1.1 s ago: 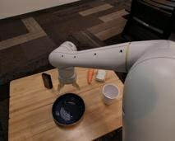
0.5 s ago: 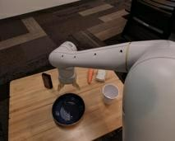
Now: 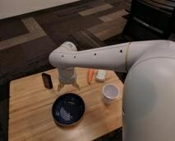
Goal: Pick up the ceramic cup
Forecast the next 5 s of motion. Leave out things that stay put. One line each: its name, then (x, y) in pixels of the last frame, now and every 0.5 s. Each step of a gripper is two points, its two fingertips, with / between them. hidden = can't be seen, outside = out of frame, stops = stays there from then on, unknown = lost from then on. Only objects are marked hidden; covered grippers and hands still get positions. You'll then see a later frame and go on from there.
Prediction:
robot's right gripper: (62, 92)/(79, 91) (61, 93)/(78, 91) (61, 93)/(78, 91) (61, 93)/(78, 91) (61, 93)/(78, 91) (61, 92)/(78, 91) (68, 91)/(85, 90) (80, 89)/(97, 88) (87, 89)/(104, 87) (89, 90)/(106, 89) (91, 92)/(107, 92)

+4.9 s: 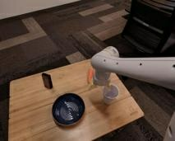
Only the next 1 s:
white ceramic cup: (110, 94) (110, 94) (106, 91)
robot's right gripper: (91, 92)/(107, 91) (95, 93)/(104, 93) (97, 91)/(99, 91)

